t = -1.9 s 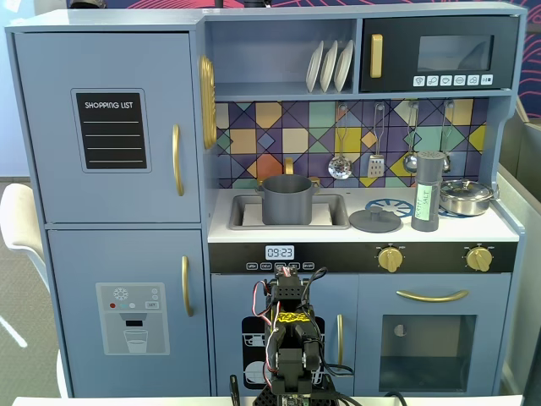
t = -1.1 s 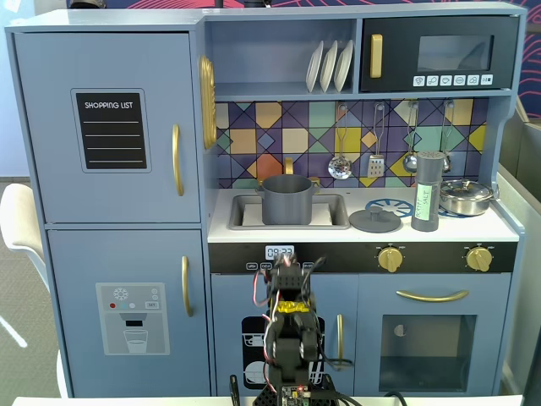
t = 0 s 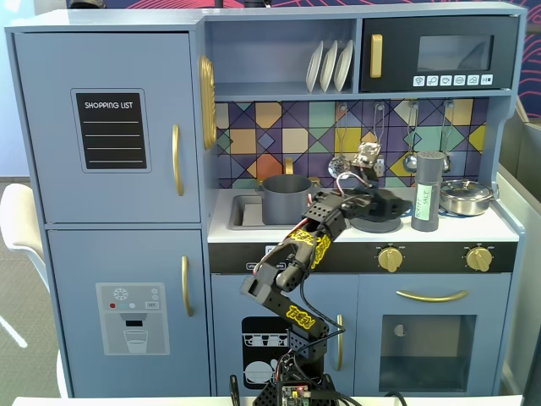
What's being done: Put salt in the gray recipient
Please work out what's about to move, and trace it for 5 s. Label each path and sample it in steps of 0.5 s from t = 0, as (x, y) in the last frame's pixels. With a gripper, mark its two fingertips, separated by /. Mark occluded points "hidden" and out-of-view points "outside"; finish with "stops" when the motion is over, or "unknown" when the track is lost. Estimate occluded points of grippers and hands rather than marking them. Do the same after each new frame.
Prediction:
gray salt shaker with green label: (428, 191) (428, 191) (428, 191) (427, 189) (426, 188) (387, 168) (322, 137) (271, 140) (273, 142) (264, 127) (268, 138)
black robot gripper: (407, 204)/(413, 205) (417, 194)/(427, 194) (418, 193)/(441, 197) (418, 188)/(443, 191) (418, 182)/(444, 184) (381, 160)/(400, 168) (319, 126)/(326, 145) (277, 129)/(266, 147) (282, 133)/(266, 149) (276, 117)/(257, 134) (278, 129)/(259, 144)

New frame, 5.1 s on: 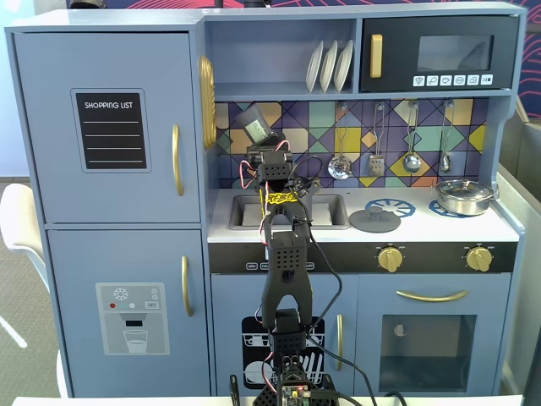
gray salt shaker with green label: (270, 141) (262, 127) (272, 140) (309, 139) (388, 156) (424, 171) (430, 184) (432, 190) stops
black robot gripper: (279, 133)/(260, 147) (274, 116)/(254, 134) (280, 131)/(264, 147) (311, 127)/(311, 147) (382, 147)/(403, 153) (415, 163)/(443, 164) (421, 177)/(449, 179) (423, 185)/(451, 186) (423, 189)/(453, 192) (394, 205)/(417, 208) (284, 241)/(290, 241)

